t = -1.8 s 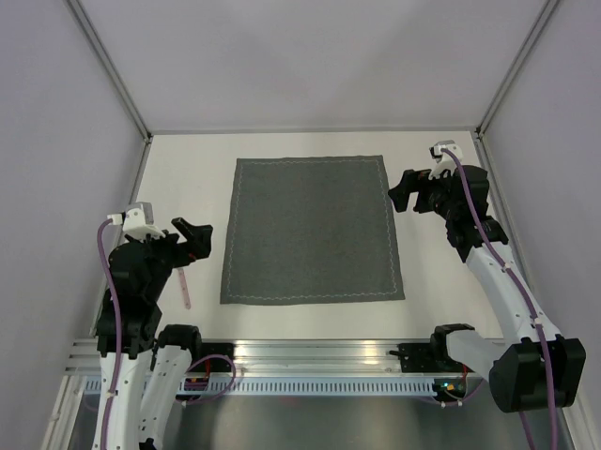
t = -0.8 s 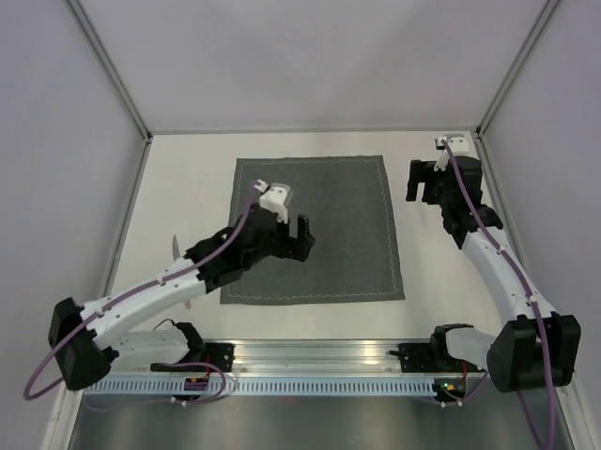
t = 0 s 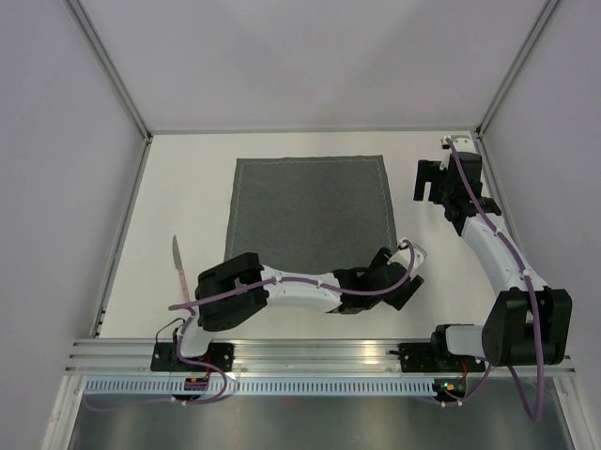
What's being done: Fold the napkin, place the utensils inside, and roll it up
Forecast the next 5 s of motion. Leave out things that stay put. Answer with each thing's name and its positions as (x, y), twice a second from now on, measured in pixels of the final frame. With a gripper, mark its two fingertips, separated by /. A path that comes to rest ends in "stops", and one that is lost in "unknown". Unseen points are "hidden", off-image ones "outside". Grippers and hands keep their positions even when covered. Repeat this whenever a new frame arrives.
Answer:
grey cloth napkin: (312, 231) (312, 231) (314, 232) (316, 233) (319, 236) (320, 239) (314, 234) (305, 227) (298, 222) (294, 218) (292, 216)
robot's left gripper: (387, 271)/(407, 289) (395, 286)/(409, 301) (398, 288)/(410, 299) (405, 293)/(405, 293) (409, 295)/(409, 295) (401, 286)/(401, 286) (364, 242)/(364, 242) (329, 213)/(329, 213) (298, 195)/(298, 195) (284, 172)/(284, 172) (275, 169)/(275, 169)

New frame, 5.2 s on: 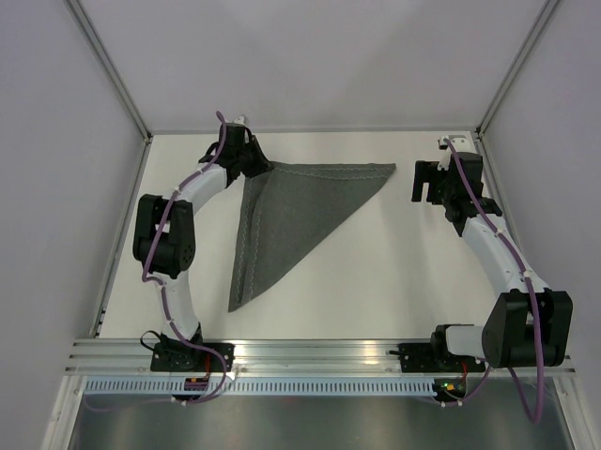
robot's left gripper: (272, 167)/(272, 167) (270, 158)/(270, 158) (267, 161)/(267, 161) (261, 160)/(261, 160) (260, 158)/(260, 158) (259, 157)/(259, 157) (260, 161)/(260, 161) (258, 167)/(261, 166) (246, 168)/(262, 159) (214, 200)/(232, 188) (171, 257)/(191, 237)
robot's right gripper: (416, 187)/(447, 187) (416, 187)/(447, 187) (416, 187)/(447, 187) (416, 187)/(447, 187) (416, 187)/(447, 187) (415, 188)/(447, 187) (415, 189)/(446, 188) (415, 189)/(446, 188) (414, 189)/(445, 189) (409, 191)/(438, 190) (405, 195)/(434, 193)

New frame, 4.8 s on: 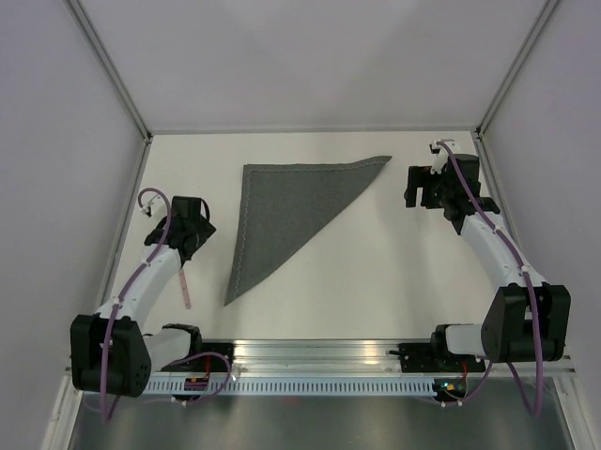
knife with pink handle: (181, 272) (181, 272) (181, 272) (181, 272) (181, 272) (181, 272) (181, 272) (181, 272) (186, 266) (190, 260) (190, 248)
robot's left gripper: (184, 250)/(203, 231) (165, 271)/(184, 252) (169, 276)/(182, 263) (175, 274)/(185, 264) (177, 263)/(186, 255) (177, 261)/(190, 250) (169, 274)/(182, 262) (178, 280)/(188, 269) (183, 274)/(189, 267) (188, 260)/(189, 259) (190, 255)/(191, 254)

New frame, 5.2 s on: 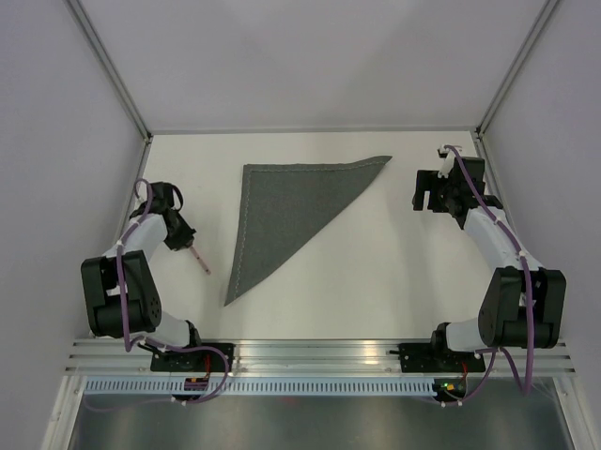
knife with pink handle: (190, 245) (200, 196) (290, 188) (309, 213) (315, 220) (315, 222) stops
robot's left gripper: (188, 245)/(189, 244) (201, 198)/(202, 197) (292, 188)/(293, 188) (311, 218)/(312, 218) (314, 225)/(315, 225) (316, 219)/(317, 219) (313, 225)/(314, 226) (313, 226)/(314, 227) (316, 225)/(316, 225) (314, 225)/(318, 227) (313, 223)/(320, 229)

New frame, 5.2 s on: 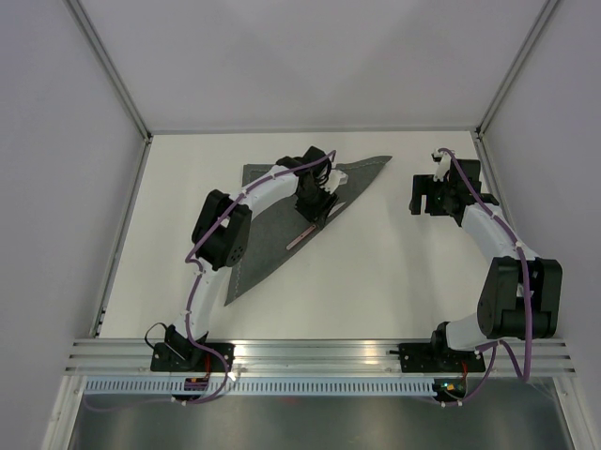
robot's left gripper: (313, 221)/(322, 229) (306, 197)/(319, 205) (218, 169)/(240, 173) (181, 205)/(204, 206) (175, 213)/(198, 213) (180, 218)/(203, 218) (183, 220)/(205, 220) (186, 221)/(208, 221) (187, 222)/(209, 222) stops
robot's right gripper: (411, 206)/(438, 206) (400, 207)/(426, 205) (306, 244)/(322, 224) (260, 306)/(263, 282) (241, 315)/(241, 292) (236, 312)/(235, 294) (233, 310)/(233, 294) (232, 301)/(232, 300) (235, 299)/(235, 290) (236, 304)/(236, 294) (232, 310)/(232, 296)

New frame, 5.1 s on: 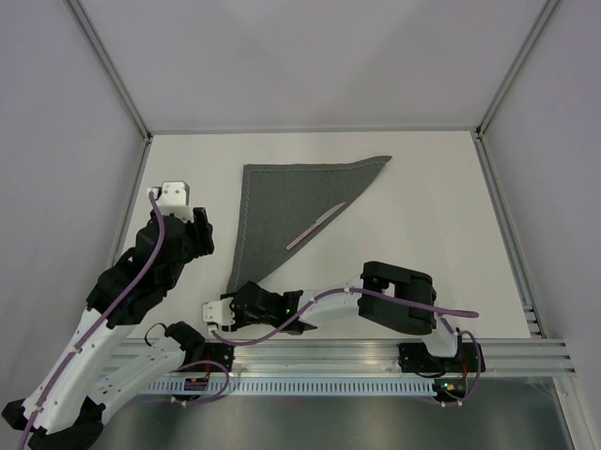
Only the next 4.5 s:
robot's right gripper: (231, 310)/(230, 297) (228, 310)/(227, 294) (225, 318)/(223, 300) (222, 310)/(220, 293) (222, 303)/(222, 301) (222, 303)/(222, 303) (225, 303)/(225, 303) (223, 256)/(223, 256) (227, 253)/(227, 253) (231, 245)/(231, 245)

